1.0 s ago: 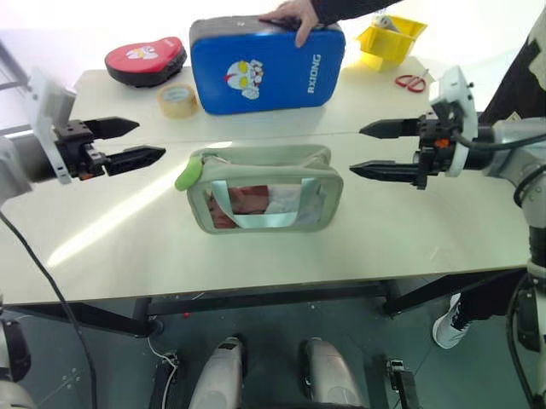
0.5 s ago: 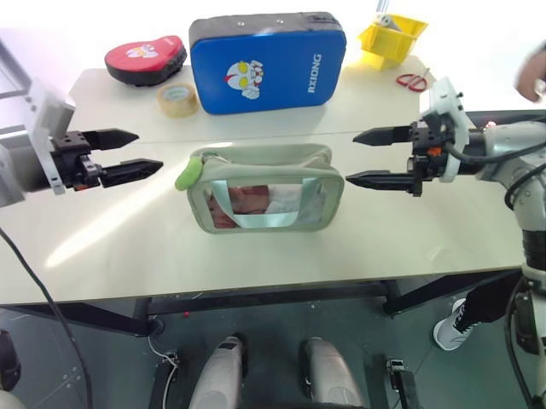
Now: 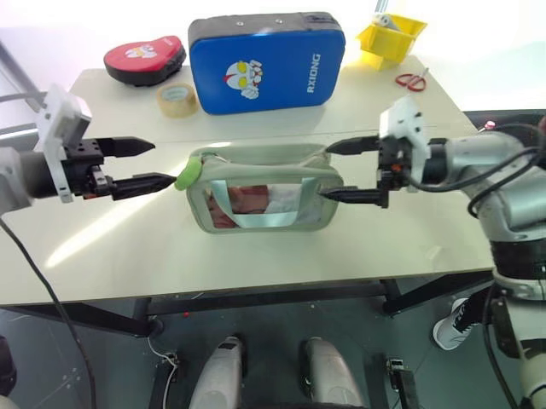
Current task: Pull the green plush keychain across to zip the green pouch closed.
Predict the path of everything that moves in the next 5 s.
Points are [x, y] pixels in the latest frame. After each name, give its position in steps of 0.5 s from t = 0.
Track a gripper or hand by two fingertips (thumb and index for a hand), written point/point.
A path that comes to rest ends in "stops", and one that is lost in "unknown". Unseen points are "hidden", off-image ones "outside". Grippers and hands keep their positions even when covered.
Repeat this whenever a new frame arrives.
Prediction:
green plush keychain: [189, 173] [194, 172] [194, 169] [205, 157] [223, 140] [229, 146] stops
left gripper: [156, 146]/[177, 179] [155, 153]/[177, 184] [178, 162]/[199, 190] [197, 153]/[208, 173] [215, 139]/[219, 150] [214, 118]/[221, 168] [185, 155]/[195, 197] [205, 169]/[208, 176] stops
right gripper: [325, 150]/[317, 193] [317, 173]/[314, 181] [315, 165]/[313, 174] [314, 163]/[312, 172] [313, 163]/[311, 171] [312, 163]/[310, 170] [314, 162]/[311, 170] [314, 161]/[311, 169] [295, 148]/[291, 168] [249, 118]/[241, 167] [228, 129]/[221, 160]
human hand: outside [536, 129]/[529, 130] [523, 130]/[515, 132] [522, 133]/[513, 136] [522, 138]/[514, 140] [520, 137]/[511, 139] [515, 134]/[507, 135] [514, 134]/[506, 136] [516, 135]/[508, 138] [518, 136]/[510, 143] [516, 138]/[508, 145]

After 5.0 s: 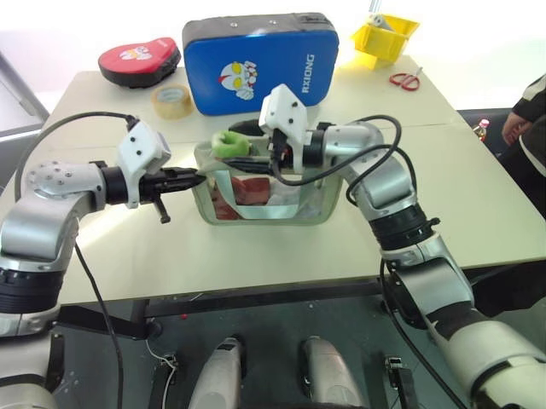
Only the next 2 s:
green plush keychain: [230, 146] [265, 120] [342, 122] [369, 140] hidden
right gripper: [228, 129]/[221, 160] [266, 113]/[264, 122] [347, 115]/[345, 122] [359, 149]/[357, 156] [336, 173]/[334, 180]
human hand: [516, 138]/[508, 145] [516, 139]/[508, 146] outside [520, 134]/[512, 140] [528, 132]/[520, 138]

